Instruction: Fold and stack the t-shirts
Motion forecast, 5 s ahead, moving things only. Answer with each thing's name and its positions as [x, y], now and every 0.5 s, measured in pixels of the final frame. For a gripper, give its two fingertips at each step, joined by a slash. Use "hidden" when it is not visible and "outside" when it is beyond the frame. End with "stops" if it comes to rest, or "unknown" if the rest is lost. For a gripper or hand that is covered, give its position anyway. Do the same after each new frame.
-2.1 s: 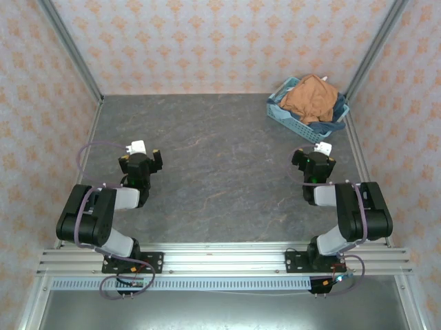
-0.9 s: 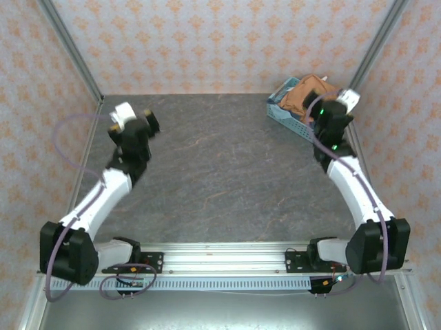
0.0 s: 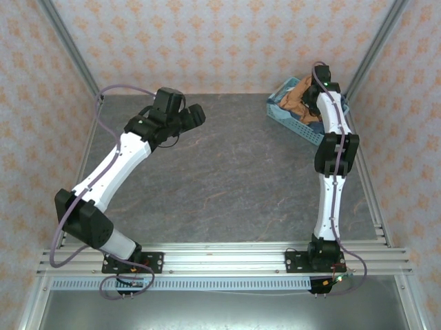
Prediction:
orange printed t-shirt: [309, 100] [305, 90] [278, 80] [229, 172] [229, 172] [227, 171] [209, 166] [200, 168] [199, 169] [202, 170] [204, 170]
robot's left gripper: [181, 122]/[200, 114] [171, 124]/[191, 116] [153, 125]/[176, 117] [161, 150]/[180, 145] [199, 179]/[219, 178] [207, 175]/[221, 175] [197, 165]/[197, 165] [180, 179]/[183, 178] [179, 181]/[184, 178] [188, 181]/[201, 180] [194, 187]/[207, 189]
robot's right gripper: [306, 103]/[311, 106] [319, 66]/[319, 66] [285, 62]/[285, 62] [228, 156]/[244, 153] [255, 158]/[266, 160] [244, 195]/[256, 194] [256, 196]/[256, 196] [266, 196]/[268, 197] [227, 197]/[230, 197] [242, 195]/[242, 195] [243, 197]/[243, 197]

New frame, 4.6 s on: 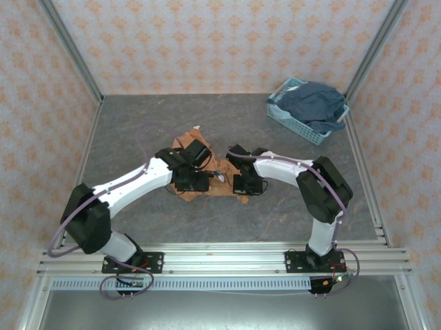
orange printed t-shirt: [203, 170] [204, 170] [205, 171] [208, 171] [214, 167] [217, 143] [176, 111] [179, 127] [185, 125] [191, 133] [196, 165]
robot's left gripper: [192, 186]/[205, 187] [195, 184]/[209, 186] [198, 185]/[210, 187] [183, 165]/[183, 165] [137, 158]/[137, 158] [120, 116]/[120, 116] [54, 76]/[54, 76] [96, 52]/[96, 52] [76, 33]/[76, 33] [142, 209]/[148, 201] [142, 191]/[148, 181]
robot's right gripper: [242, 196]/[242, 196] [243, 197]/[243, 197] [244, 197]/[244, 197] [253, 193]/[253, 193] [282, 158]/[282, 158] [286, 109]/[286, 109] [301, 65]/[301, 65] [249, 54]/[249, 54] [274, 26]/[274, 26] [259, 162]/[265, 165] [263, 166]/[271, 170]

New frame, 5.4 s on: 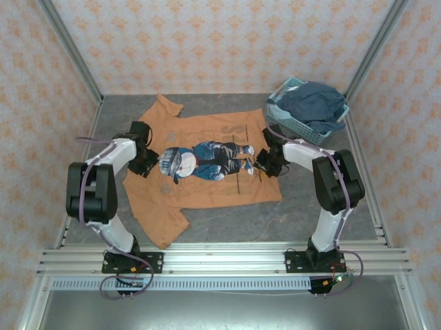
orange printed t-shirt: [196, 165] [197, 143] [197, 143] [197, 143] [197, 143] [197, 144] [197, 148] [198, 154] [200, 156] [205, 154] [208, 151]
robot's left gripper: [148, 171]/[153, 166] [148, 150]/[155, 143] [145, 185]/[158, 176] [156, 218]/[169, 213] [167, 213]/[167, 213] [162, 215]/[162, 215] [162, 216]/[162, 216] [161, 217]/[161, 217] [162, 222]/[162, 222] [166, 172]/[166, 172] [163, 151]/[163, 151]
robot's right gripper: [255, 169]/[261, 172] [255, 146]/[261, 149] [262, 148]/[273, 152] [262, 170]/[274, 173] [266, 174]/[278, 178] [273, 173]/[281, 179] [272, 169]/[276, 172] [275, 174]/[275, 174] [283, 203]/[283, 203] [282, 193]/[282, 193] [281, 177]/[281, 177]

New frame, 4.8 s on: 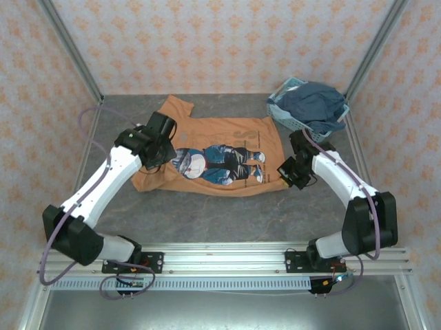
robot's left gripper: [164, 156]/[164, 156] [161, 144]/[161, 144] [161, 137]/[161, 137] [160, 136]/[160, 136] [159, 135]/[159, 135] [149, 136]/[163, 134] [145, 182]/[153, 179] [137, 184]/[145, 180] [142, 178]/[145, 177] [137, 168]/[137, 168] [130, 168]/[138, 166]
robot's right gripper: [283, 182]/[283, 182] [280, 170]/[280, 170] [280, 166]/[280, 166] [278, 162]/[278, 162] [277, 160]/[277, 160] [275, 149]/[285, 156] [274, 179]/[284, 184] [274, 183]/[284, 188] stops

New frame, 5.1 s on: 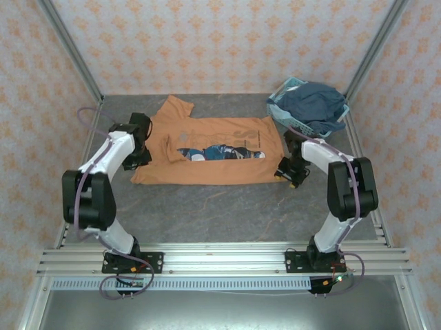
orange printed t-shirt: [207, 148] [207, 148] [211, 161] [213, 166] stops
robot's left gripper: [131, 166]/[139, 164] [144, 178]/[148, 177] [139, 194]/[142, 193] [153, 184]/[163, 177] [171, 182]/[180, 175] [180, 172]/[180, 172] [193, 161]/[193, 161] [193, 157]/[203, 154] [186, 168]/[198, 164] [190, 162]/[201, 159] [193, 160]/[203, 158]
robot's right gripper: [278, 180]/[288, 184] [274, 173]/[279, 176] [279, 186]/[285, 188] [271, 175]/[283, 180] [260, 165]/[272, 170] stops

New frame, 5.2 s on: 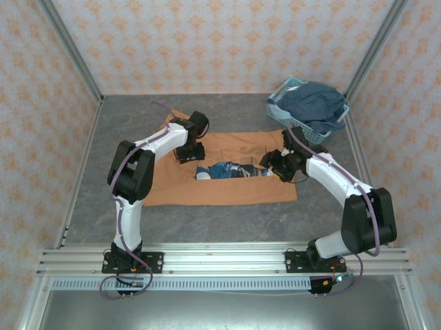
orange printed t-shirt: [213, 166] [213, 166] [213, 166] [213, 166] [213, 166] [214, 166] [212, 170] [205, 180] stops
robot's left gripper: [189, 160]/[199, 159] [192, 164]/[199, 163] [197, 162]/[201, 162] [199, 163]/[202, 163] [191, 160]/[204, 160] [155, 184]/[162, 180] [150, 187]/[154, 185] [135, 200]/[141, 197] [149, 129]/[157, 124] [159, 118]/[169, 114] [168, 121]/[174, 118]
robot's right gripper: [261, 167]/[272, 173] [261, 167]/[272, 173] [260, 168]/[272, 174] [260, 168]/[272, 174] [268, 173]/[275, 177] [282, 178]/[284, 179] [283, 179]/[286, 181] [274, 197]/[279, 199] [268, 153]/[278, 157] [267, 141]/[277, 144] [269, 141]/[279, 144]

